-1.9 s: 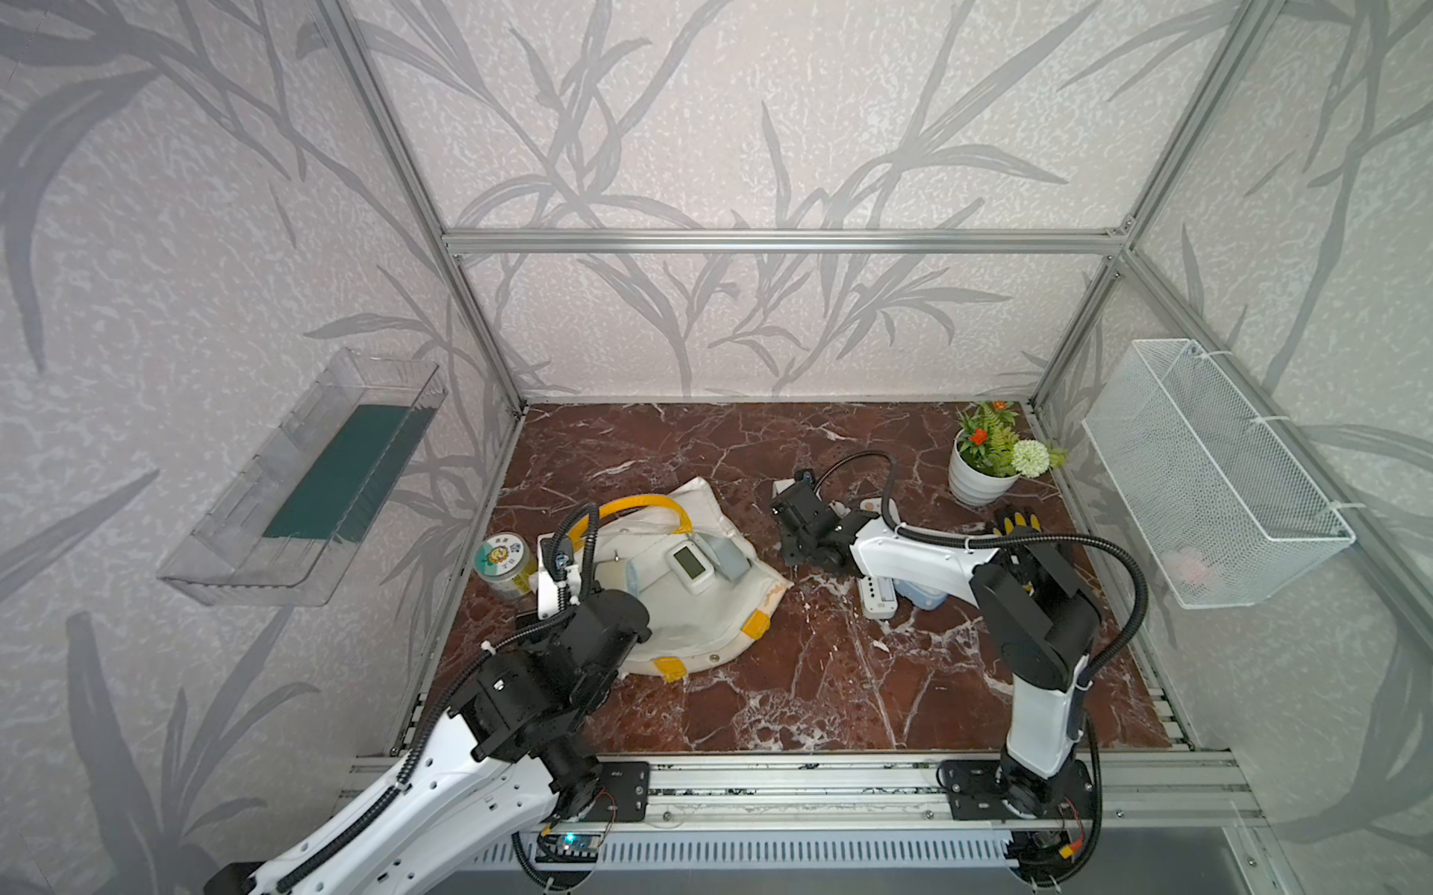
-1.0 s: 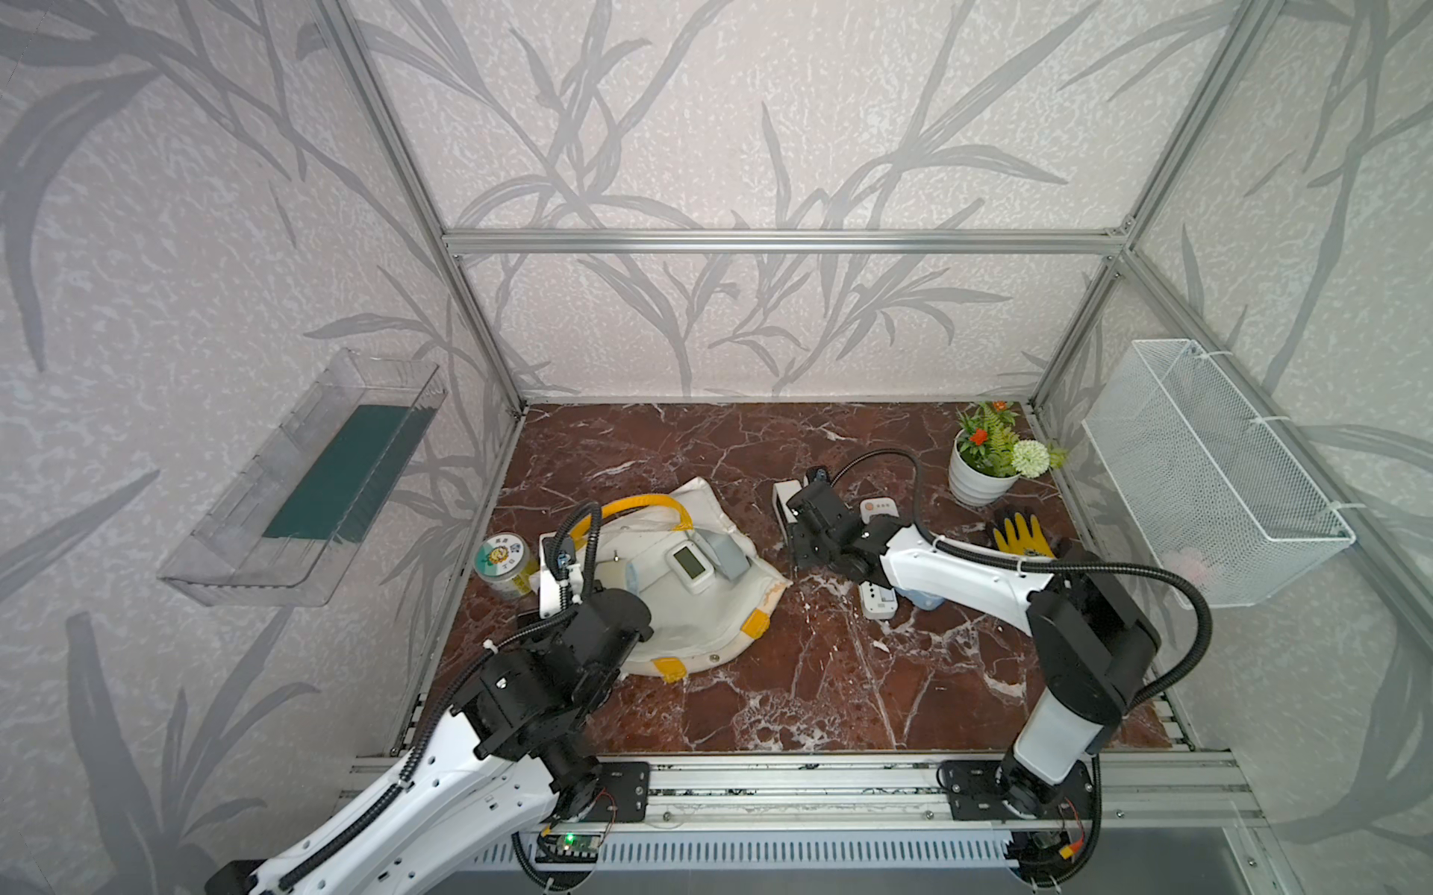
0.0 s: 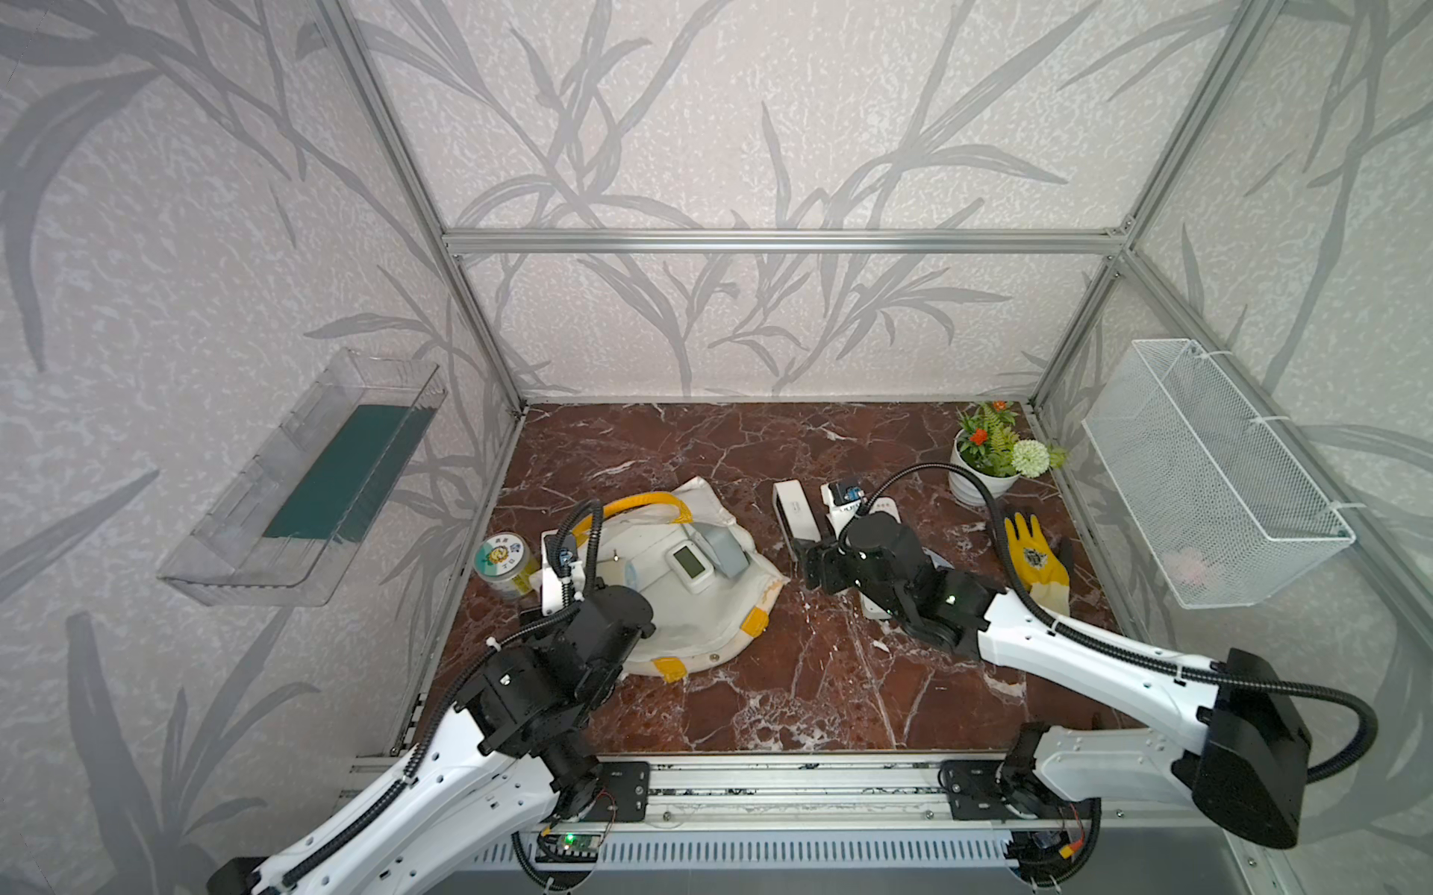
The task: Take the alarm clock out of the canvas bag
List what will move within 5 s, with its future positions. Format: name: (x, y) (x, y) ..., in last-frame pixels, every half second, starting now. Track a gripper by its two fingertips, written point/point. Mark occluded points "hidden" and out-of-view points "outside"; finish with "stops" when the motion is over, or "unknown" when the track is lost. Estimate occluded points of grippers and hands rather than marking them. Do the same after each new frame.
grey rectangular alarm clock: (723, 550) (722, 549) (721, 548) (719, 546) (718, 546) (716, 543) (712, 533) (708, 530) (698, 520) stops
robot's left gripper: (554, 570)/(556, 570) (556, 569)/(557, 569) (557, 569)/(558, 569) (557, 569)/(558, 569) (555, 570)/(557, 570) (556, 571)/(557, 571) (557, 570)/(559, 570) (566, 566)/(567, 566) (582, 563)/(583, 563) (594, 560)/(595, 560) (594, 560)/(595, 559)
robot's right gripper: (794, 541)/(838, 525) (760, 597)/(798, 564) (724, 627)/(757, 589) (693, 603)/(729, 567) (702, 598)/(737, 563) (697, 568)/(740, 536) (695, 564)/(736, 534) (699, 568)/(739, 538) (691, 547)/(733, 517) (692, 527)/(733, 502) (687, 547)/(721, 523)

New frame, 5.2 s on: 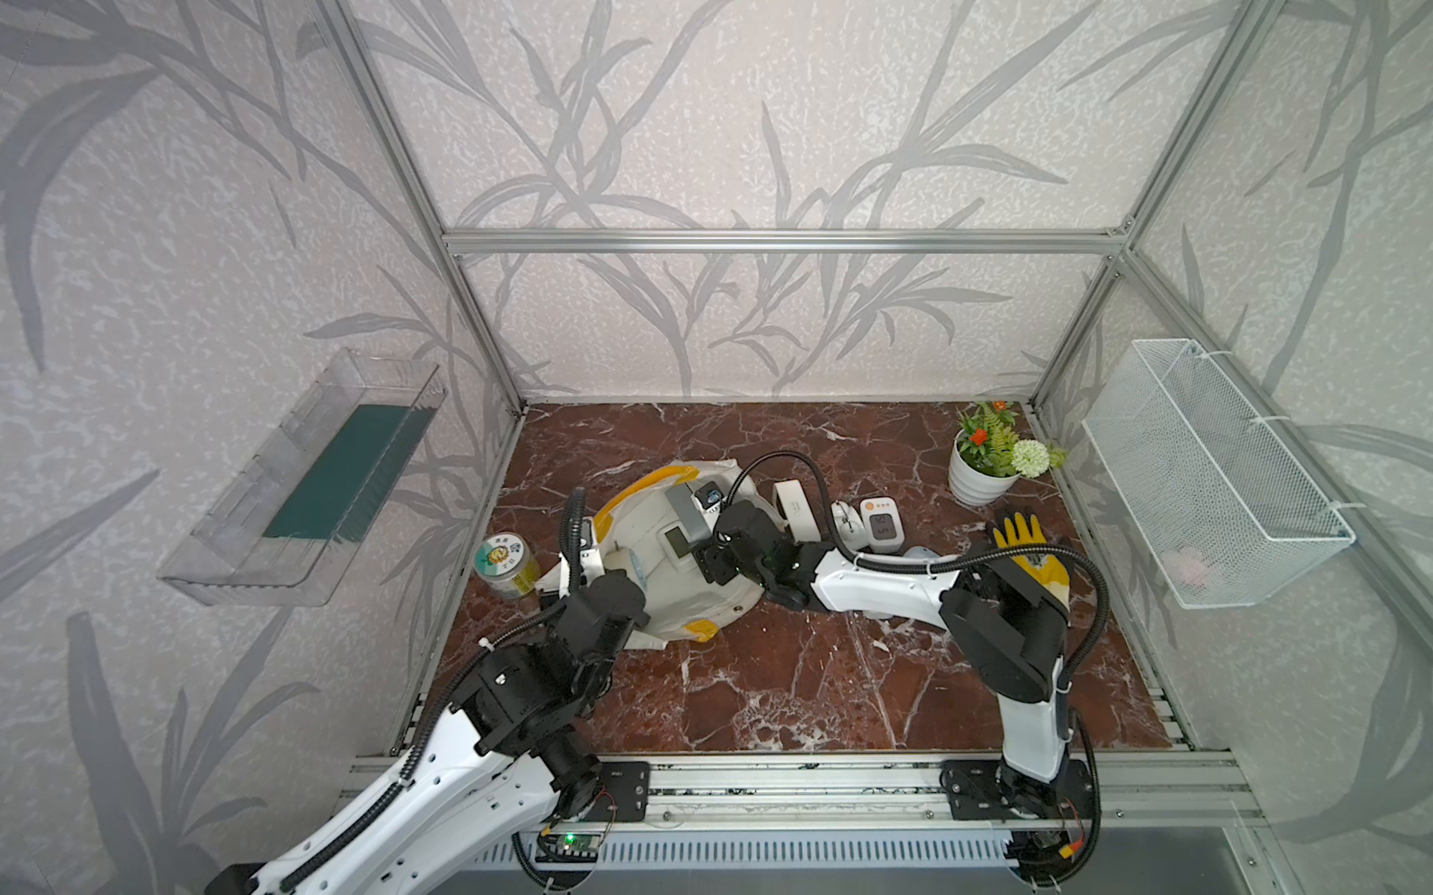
grey rectangular alarm clock: (694, 512) (694, 512) (696, 515) (700, 519) (708, 521) (723, 519) (741, 512) (759, 504) (778, 488) (796, 471) (790, 487)
robot's left gripper: (594, 560)/(595, 559) (593, 560)/(594, 559) (592, 559)/(594, 559) (588, 560)/(589, 560) (585, 561)/(586, 560) (584, 561)/(586, 560) (584, 561)/(585, 560) (583, 562)/(584, 561) (581, 563)/(583, 563) (580, 564)/(581, 563) (563, 572)/(565, 571)
robot's right gripper: (691, 542)/(723, 520) (697, 530)/(719, 516) (700, 536)/(718, 522) (705, 545)/(723, 530) (714, 549)/(733, 533) (730, 547)/(749, 531) (754, 548)/(774, 532) (772, 532)/(793, 516) (788, 513)/(810, 499) (808, 492)/(832, 481) (795, 500)/(817, 490)

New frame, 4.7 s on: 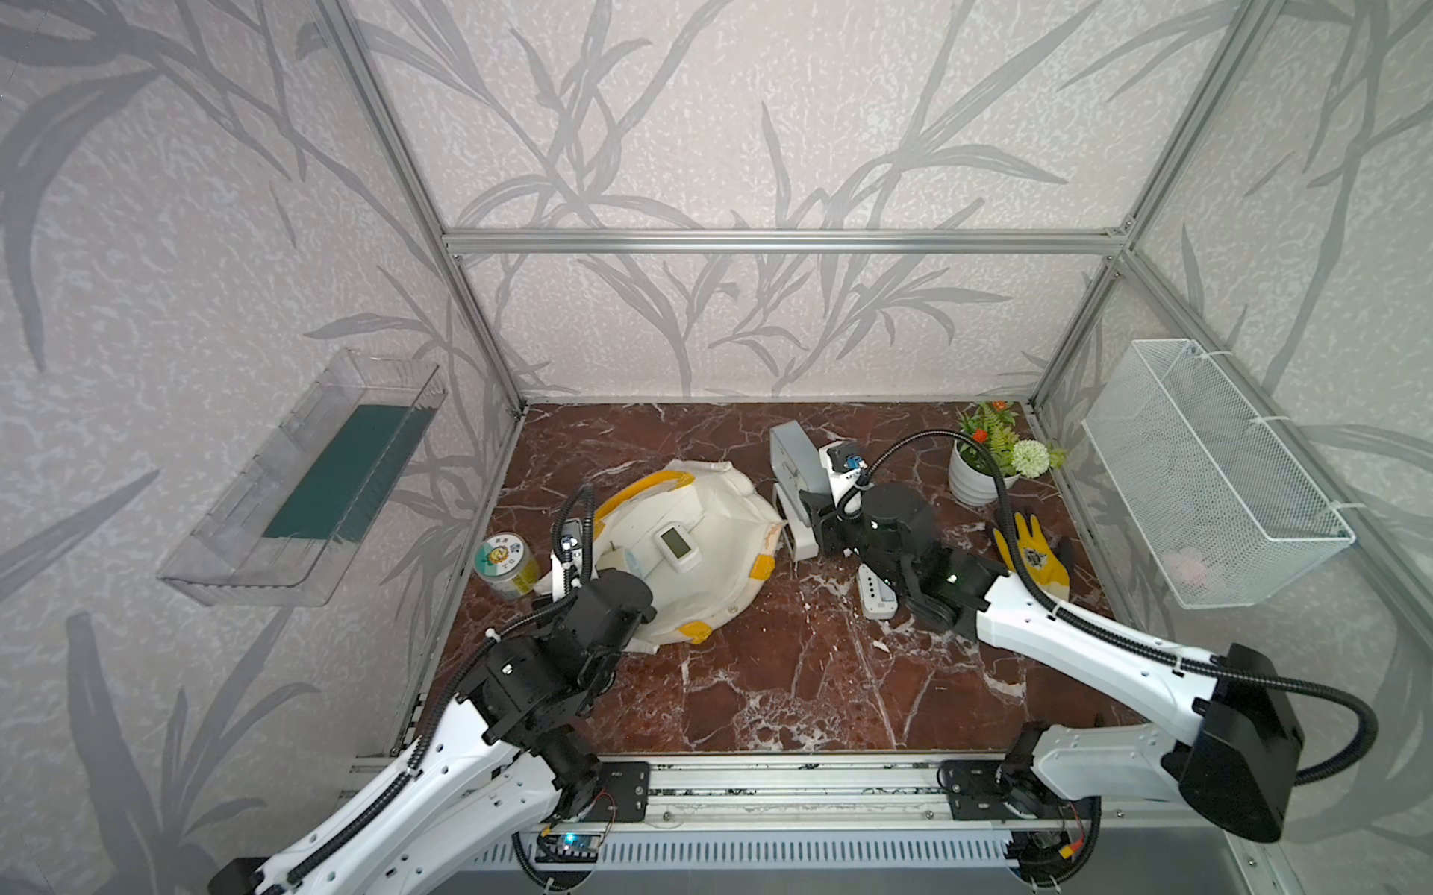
cream canvas bag with yellow handles: (678, 557) (669, 571) (660, 577) stops
grey rectangular alarm clock: (799, 470) (784, 499) (764, 517) (769, 517) (772, 522) stops
small white digital alarm clock: (674, 544) (667, 557) (660, 562) stops
robot's left gripper: (578, 565)/(579, 564) (551, 578)/(553, 577) (541, 582)/(543, 582) (540, 583)/(541, 583) (539, 583)/(541, 583) (539, 583)/(540, 582) (539, 583)/(541, 582) (542, 580)/(543, 580) stops
robot's right gripper: (806, 491)/(829, 481) (788, 506)/(809, 496) (764, 530)/(785, 520) (765, 524)/(786, 517) (762, 531)/(784, 524) (764, 534)/(792, 527) (762, 533)/(800, 523) (766, 517)/(811, 506) (760, 537)/(809, 519) (732, 577)/(779, 548) (701, 611)/(741, 573)

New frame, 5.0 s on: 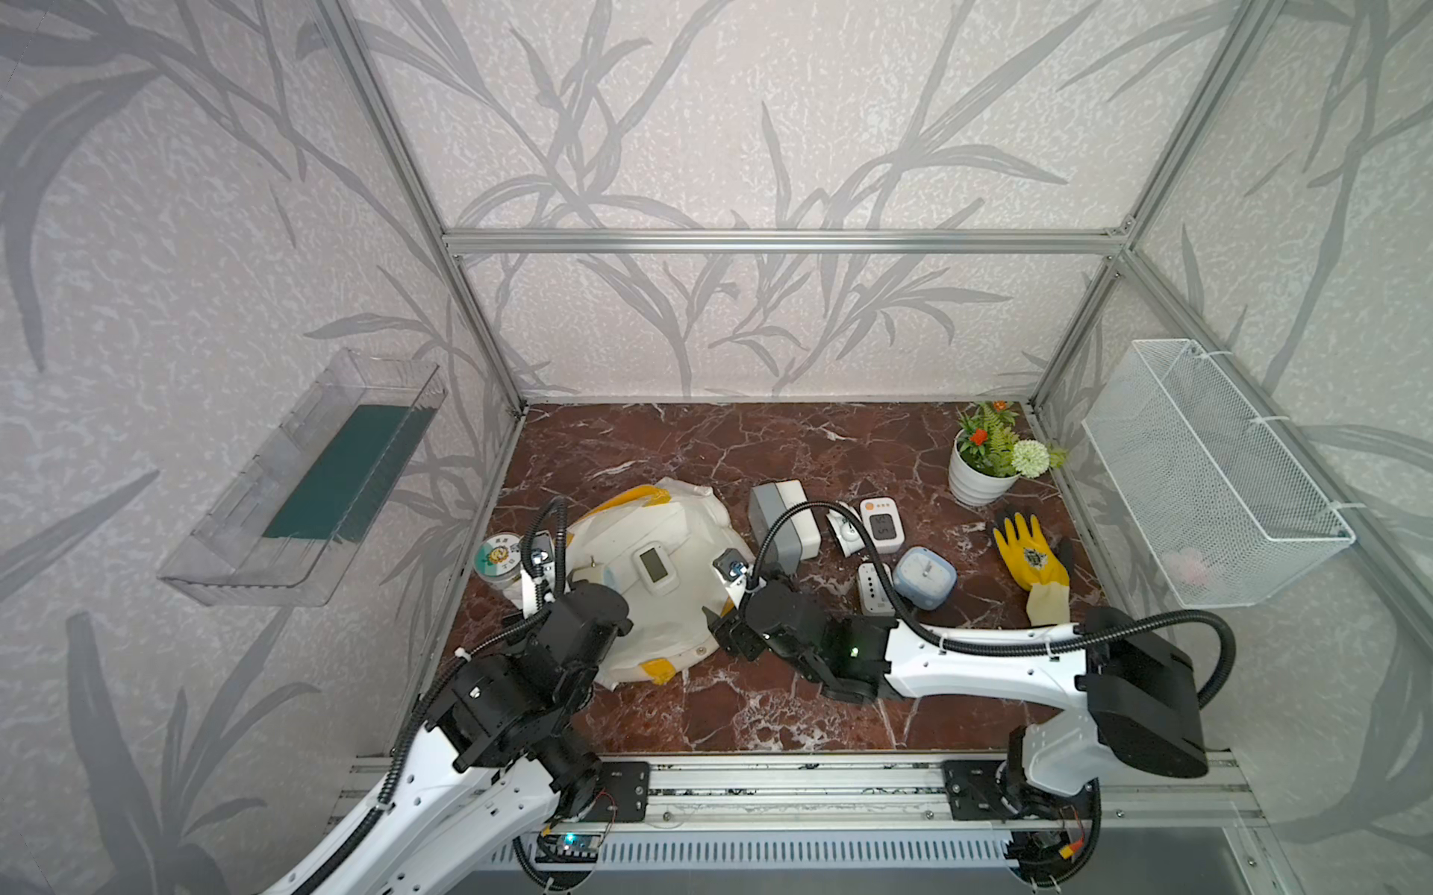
robot's right gripper: (704, 610)/(744, 573) (667, 612)/(705, 571) (651, 610)/(687, 569) (648, 595)/(683, 557) (636, 590)/(671, 553) (640, 590)/(674, 555) (642, 586)/(669, 559) (647, 584)/(668, 563) (655, 587)/(677, 564) (660, 580)/(682, 557) (666, 569)/(689, 545)

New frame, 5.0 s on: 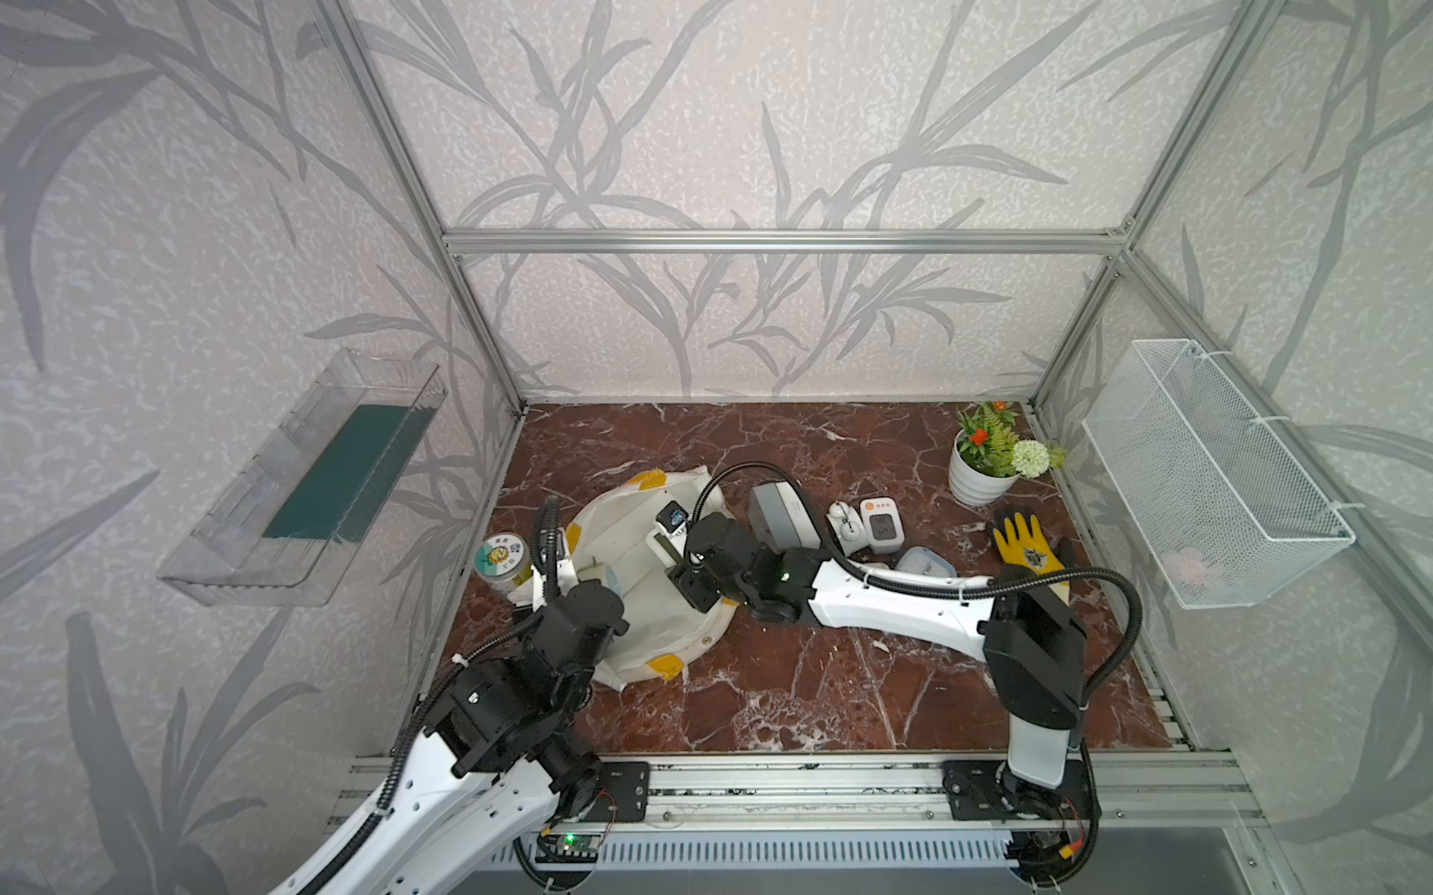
small white digital alarm clock: (667, 550) (699, 544) (737, 537) (779, 535) (808, 548) (820, 562) (833, 580) hidden hidden hidden hidden
robot's right gripper: (667, 568)/(690, 544) (698, 565)/(722, 541) (733, 560)/(760, 538) (776, 553)/(805, 535) (804, 567)/(833, 553) (807, 583)/(836, 571) (825, 591)/(854, 582) (826, 601)/(855, 592) (823, 602)/(854, 592) (824, 605)/(860, 594) (822, 591)/(859, 581)

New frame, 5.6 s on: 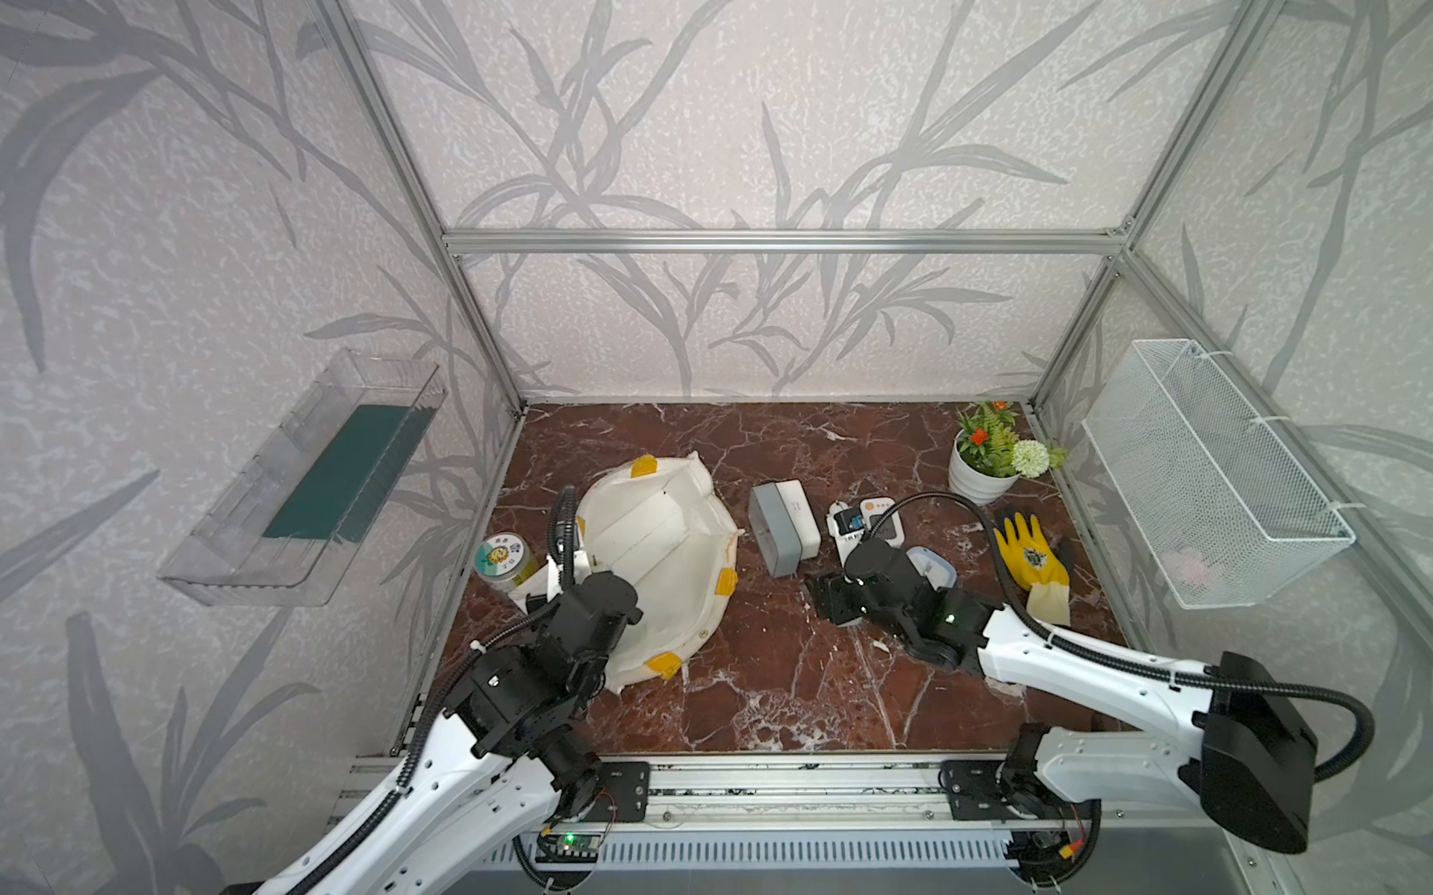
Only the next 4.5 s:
cream canvas bag with yellow handles: (649, 571) (649, 571) (649, 571) (655, 565) (668, 576) (673, 582) stops
robot's left gripper: (578, 565)/(580, 565) (579, 565)/(580, 565) (581, 565)/(582, 564) (587, 560)/(588, 560) (595, 555)/(597, 555) (601, 564)/(602, 564) stops
robot's right gripper: (805, 575)/(841, 563) (762, 590)/(796, 570) (702, 601)/(733, 575) (658, 619)/(686, 590) (639, 660)/(666, 631) (632, 654)/(664, 622) (637, 613)/(673, 584) (627, 615)/(661, 586) (615, 633)/(648, 601) (602, 634)/(634, 600)

